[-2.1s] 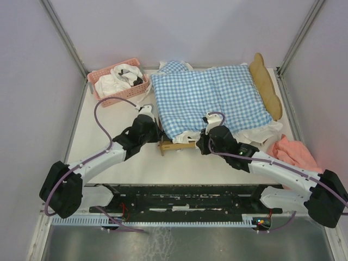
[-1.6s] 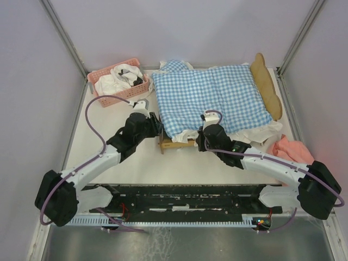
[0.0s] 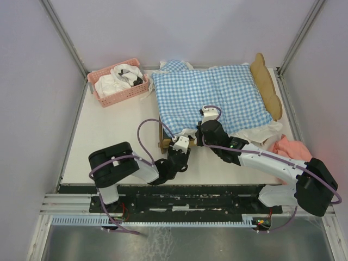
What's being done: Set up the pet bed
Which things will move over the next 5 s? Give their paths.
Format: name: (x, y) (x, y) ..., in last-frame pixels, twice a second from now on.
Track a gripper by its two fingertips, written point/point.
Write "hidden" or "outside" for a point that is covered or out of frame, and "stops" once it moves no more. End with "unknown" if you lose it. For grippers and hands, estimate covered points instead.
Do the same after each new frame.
robot's left gripper: (178, 147)/(186, 150) (178, 148)/(178, 148) (170, 155)/(170, 155) (167, 158)/(167, 158) (161, 160)/(161, 160) (161, 162)/(161, 162) (163, 160)/(163, 160) (163, 153)/(163, 153) (163, 149)/(163, 149) (161, 147)/(161, 147) (159, 149)/(159, 149)
robot's right gripper: (197, 133)/(197, 133) (197, 133)/(197, 133) (196, 135)/(196, 135) (192, 145)/(192, 145) (178, 155)/(178, 155) (160, 140)/(160, 140) (163, 148)/(166, 146) (176, 149)/(181, 141) (178, 165)/(178, 156) (171, 160)/(175, 153) (175, 155)/(175, 155)

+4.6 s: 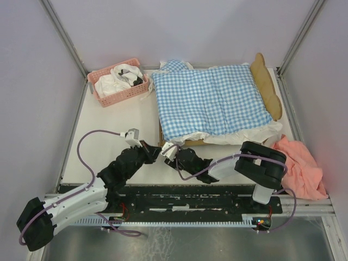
robot's left gripper: (160, 147)/(160, 147) (159, 150)/(159, 150) (157, 158)/(157, 158) (158, 153)/(158, 153) (157, 152)/(157, 152) (158, 153)/(158, 153) (161, 153)/(161, 153) stops
robot's right gripper: (170, 159)/(174, 152) (177, 154)/(177, 154) (173, 158)/(175, 156) (170, 159)/(175, 154) (176, 160)/(176, 160) (170, 166)/(171, 165) (180, 161)/(176, 154) (177, 158)/(169, 156) (165, 162)/(158, 161) (163, 160)/(158, 159) (164, 158)/(164, 158)

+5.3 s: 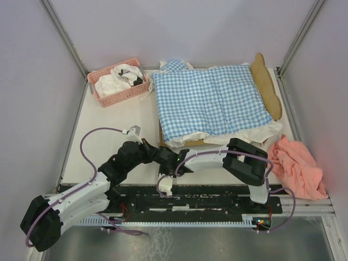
robot's left gripper: (161, 150)/(161, 150) (160, 149)/(160, 149) (159, 149)/(159, 149) (157, 157)/(157, 157) (156, 160)/(156, 160) (157, 158)/(159, 158) (162, 152)/(165, 152) (166, 147)/(168, 148) (168, 147)/(168, 147) (165, 146)/(165, 146) (166, 148)/(166, 148)
robot's right gripper: (164, 159)/(164, 159) (167, 164)/(167, 164) (172, 158)/(172, 158) (176, 156)/(176, 156) (171, 149)/(171, 149) (173, 151)/(173, 151) (174, 152)/(174, 152) (173, 152)/(173, 152) (173, 151)/(173, 151) (174, 154)/(174, 154) (172, 151)/(172, 151)

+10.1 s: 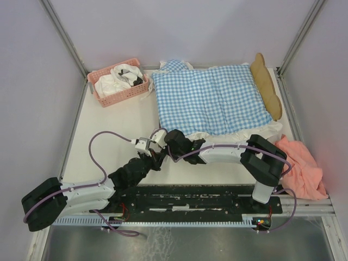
robot's left gripper: (165, 153)/(165, 153) (164, 152)/(164, 152) (165, 153)/(165, 153) (165, 153)/(165, 153) (166, 153)/(166, 153) (166, 153)/(166, 153) (165, 153)/(165, 153) (166, 152)/(166, 152) (165, 153)/(167, 153) (153, 151)/(159, 150) (156, 150)/(161, 149)

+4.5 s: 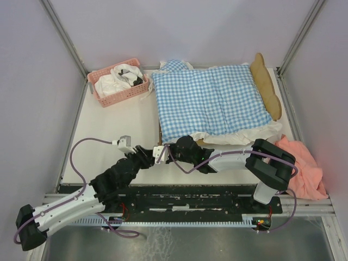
robot's left gripper: (153, 151)/(158, 150) (157, 149)/(161, 148) (156, 147)/(161, 145) (157, 147)/(160, 146) (159, 146)/(159, 146) (159, 145)/(159, 145) (159, 144)/(159, 144) (159, 139)/(159, 139) (156, 131)/(156, 131) (150, 131)/(150, 131) (137, 148)/(137, 148)
robot's right gripper: (162, 148)/(162, 148) (162, 148)/(162, 148) (162, 148)/(162, 148) (162, 148)/(162, 148) (162, 147)/(162, 147) (167, 157)/(169, 150) (164, 157)/(167, 151) (167, 151)/(167, 151) (168, 150)/(168, 150) (168, 150)/(168, 150) (174, 147)/(174, 147)

